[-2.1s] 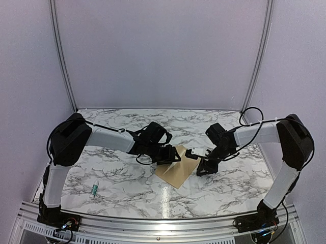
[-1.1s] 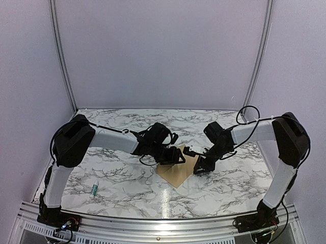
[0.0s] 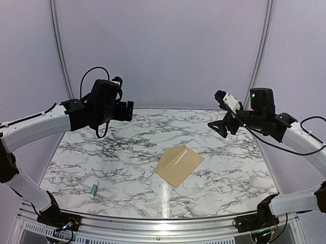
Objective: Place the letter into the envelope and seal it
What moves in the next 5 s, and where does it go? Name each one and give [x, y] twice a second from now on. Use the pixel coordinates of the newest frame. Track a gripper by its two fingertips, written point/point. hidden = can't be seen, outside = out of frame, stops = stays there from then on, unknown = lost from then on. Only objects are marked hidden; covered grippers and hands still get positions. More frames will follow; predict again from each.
green and white glue stick: [94, 190] [94, 190] [94, 190] [94, 190] [94, 190] [129, 162] [160, 158] [168, 166] stops
translucent glue cap: [97, 184] [97, 184] hidden hidden hidden hidden [165, 152] [174, 161] [175, 163] stops
robot's left gripper: [109, 105]/[132, 108] [95, 163]/[105, 163] [92, 185]/[101, 185] [90, 188]/[97, 189] [93, 191]/[96, 191] [128, 163]/[131, 164] [162, 158]/[164, 160] [169, 168]/[170, 171] stops
robot's right gripper: [209, 124]/[220, 107] [203, 149]/[207, 137] [202, 153]/[206, 141] [202, 153]/[206, 141] [202, 153]/[205, 141] [199, 147]/[200, 137] [194, 151]/[192, 142] [184, 159]/[181, 152] [180, 164]/[177, 159] [178, 164]/[176, 160] [177, 162]/[176, 160]

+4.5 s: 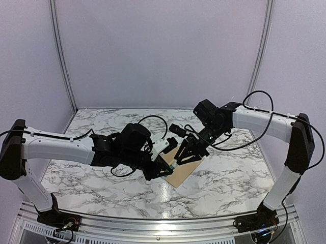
green and white glue stick: [169, 169] [170, 168] [168, 171] [164, 177] [163, 177] [164, 175] [164, 174] [178, 129] [181, 107] [180, 105] [174, 106]
translucent glue cap: [175, 164] [176, 163] [184, 154] [200, 148] [215, 152] [220, 159] stops
robot's left gripper: [170, 170]/[172, 172] [169, 169]/[171, 172] [174, 165]/[176, 168] [164, 178]/[166, 181] [163, 177]/[165, 180] [165, 175]/[166, 178] [164, 175]/[166, 178] [177, 130]/[180, 131] [181, 105]/[183, 105] [181, 103]/[183, 103] [183, 101]/[184, 101]
robot's right gripper: [178, 163]/[176, 160] [177, 162]/[177, 160] [185, 155]/[184, 153] [196, 147]/[196, 145] [216, 151]/[217, 149] [221, 157]/[222, 156] [221, 160]/[225, 154] [215, 125]/[219, 118] [192, 118]/[193, 111] [184, 118]/[184, 113] [185, 116]/[185, 115]

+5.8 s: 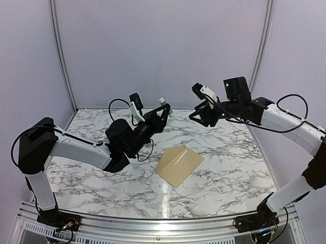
green and white glue stick: [166, 107] [163, 110] [162, 113] [166, 110] [167, 113] [166, 114] stops
robot's left gripper: [166, 107]/[168, 106] [161, 114]/[163, 112] [161, 113]/[163, 112] [166, 110]/[167, 109] [165, 113]/[167, 112] [165, 114]/[166, 112] [164, 114]/[166, 113] [170, 114]/[171, 113] [165, 115]/[167, 114] stops
robot's right gripper: [189, 117]/[195, 110] [168, 130]/[172, 121] [166, 124]/[167, 121] [171, 121]/[170, 120] [171, 127]/[175, 119] [168, 128]/[173, 119] [169, 124]/[170, 122] [177, 125]/[175, 125] [170, 132]/[173, 124] [170, 126]/[172, 121] [171, 123]/[171, 122]

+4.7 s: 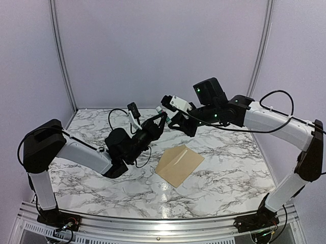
green and white glue stick: [164, 116] [166, 114] [161, 115] [160, 115] [160, 115] [160, 115] [160, 114] [158, 114] stops
robot's left gripper: [164, 116]/[165, 115] [165, 114]/[167, 113] [161, 115]/[162, 114] [159, 115]/[161, 114] [159, 115]/[161, 114] [159, 113]/[161, 112] [160, 115]/[161, 114] [158, 114]/[160, 113] [158, 114]/[160, 113] [158, 113]/[159, 112] [161, 112]/[162, 111]
robot's right gripper: [170, 126]/[171, 123] [173, 124]/[173, 124] [170, 130]/[173, 124] [165, 127]/[169, 119] [164, 127]/[167, 122] [165, 124]/[166, 123] [166, 127]/[166, 125] [165, 134]/[168, 126] [162, 127]/[166, 120] [163, 124]/[164, 122] [166, 124]/[165, 123]

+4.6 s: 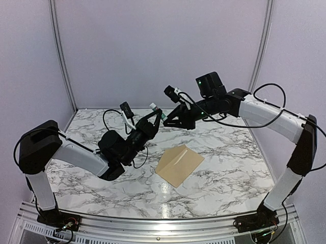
green and white glue stick: [159, 112] [158, 113] [157, 113] [157, 113] [157, 112] [157, 111] [158, 113] [160, 114] [163, 113] [165, 112] [166, 135]
robot's left gripper: [158, 112]/[160, 111] [161, 112]/[162, 111] [159, 114]/[160, 113] [157, 113]/[158, 112] [157, 113]/[158, 112] [157, 111]/[158, 110] [159, 111]/[160, 110] [158, 114]/[159, 113] [158, 115]/[159, 114] [147, 120]/[159, 120] [148, 123]/[155, 138]
robot's right gripper: [164, 124]/[165, 122] [167, 124]/[165, 124] [167, 132]/[169, 126] [161, 130]/[165, 123] [162, 125]/[165, 119] [162, 123]/[163, 121] [165, 124]/[164, 122] [164, 133]/[167, 125] [161, 125]/[162, 122] [168, 122]/[169, 121] [171, 144]/[171, 143]

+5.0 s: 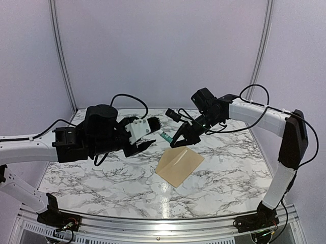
green and white glue stick: [167, 137] [161, 153] [161, 158] [162, 158] [172, 162] [179, 162] [183, 160] [185, 159] [194, 144] [201, 140] [203, 141]
robot's left gripper: [148, 125]/[154, 141] [157, 142]/[154, 157] [157, 147]/[154, 154] [157, 152]/[156, 156] [165, 165]/[166, 169] [175, 170]/[176, 172] [179, 169]/[181, 172] [181, 168]/[183, 171] [165, 160]/[173, 168] [157, 148]/[165, 149] [161, 154]/[168, 155]
robot's right gripper: [171, 146]/[171, 145] [168, 163]/[168, 162] [167, 167]/[167, 166] [169, 163]/[167, 160] [196, 141]/[194, 131] [192, 160]/[189, 149] [186, 167]/[182, 157] [183, 165]/[182, 161] [189, 148]/[188, 146] [198, 142]/[198, 140] [200, 144]/[200, 142]

